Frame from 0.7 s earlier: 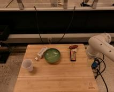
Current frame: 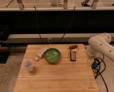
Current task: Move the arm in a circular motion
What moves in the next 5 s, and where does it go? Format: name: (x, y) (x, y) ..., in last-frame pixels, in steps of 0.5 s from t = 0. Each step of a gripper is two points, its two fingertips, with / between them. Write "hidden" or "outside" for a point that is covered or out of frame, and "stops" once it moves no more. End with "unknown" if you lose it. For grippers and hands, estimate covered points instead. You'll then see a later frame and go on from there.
robot's right gripper: (88, 66)/(85, 54) (88, 66)/(85, 54) (88, 66)/(85, 54) (83, 64)/(80, 52) (78, 63)/(75, 51) (76, 63)/(72, 51) (74, 62)/(70, 51) (73, 63)/(68, 52) (72, 64)/(68, 53) (73, 64)/(68, 53) (74, 64)/(69, 53)

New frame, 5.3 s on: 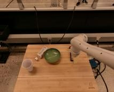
robot's right gripper: (74, 64)/(69, 53) (75, 64)/(70, 54) (75, 64)/(69, 54) (75, 65)/(69, 54) (76, 64)/(70, 54) (76, 65)/(70, 55) (77, 65)/(70, 55) (77, 65)/(69, 55) (76, 65)/(69, 56) (75, 66)/(68, 56) (75, 66)/(68, 57)

